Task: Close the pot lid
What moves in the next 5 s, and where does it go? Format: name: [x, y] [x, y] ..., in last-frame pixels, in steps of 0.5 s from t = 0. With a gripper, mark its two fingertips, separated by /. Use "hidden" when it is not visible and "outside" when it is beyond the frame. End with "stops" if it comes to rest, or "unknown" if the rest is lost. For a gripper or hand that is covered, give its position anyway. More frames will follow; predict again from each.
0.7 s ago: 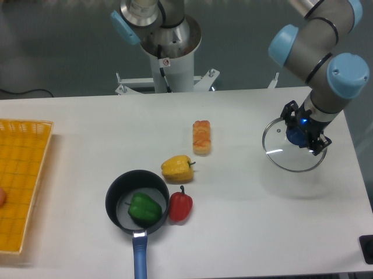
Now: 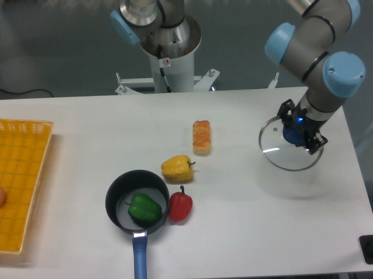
glass pot lid with blue knob: [291, 144] [264, 147] [236, 150] [209, 157] [185, 168] [162, 178] [143, 188] [134, 194] [131, 196] [132, 196] [134, 195]
gripper: [300, 147]/[286, 132] [272, 149]/[259, 133] [243, 151]/[231, 135] [217, 157]/[204, 142] [188, 167]/[176, 151] [166, 180]/[153, 165] [147, 192]/[135, 177] [137, 198]/[126, 182] [135, 200]/[124, 184] [136, 199]/[124, 184] [138, 198]/[127, 183]

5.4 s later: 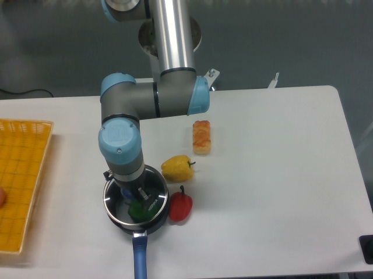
gripper: [140, 199]/[128, 183] [144, 200]/[132, 185] [145, 202]/[133, 187] [146, 203]/[134, 188] [146, 204]/[134, 188] [143, 203]/[131, 187] [141, 202]/[129, 187] [140, 203]/[127, 186] [144, 205]/[125, 180] [157, 190]/[136, 165] [223, 176]/[202, 151]

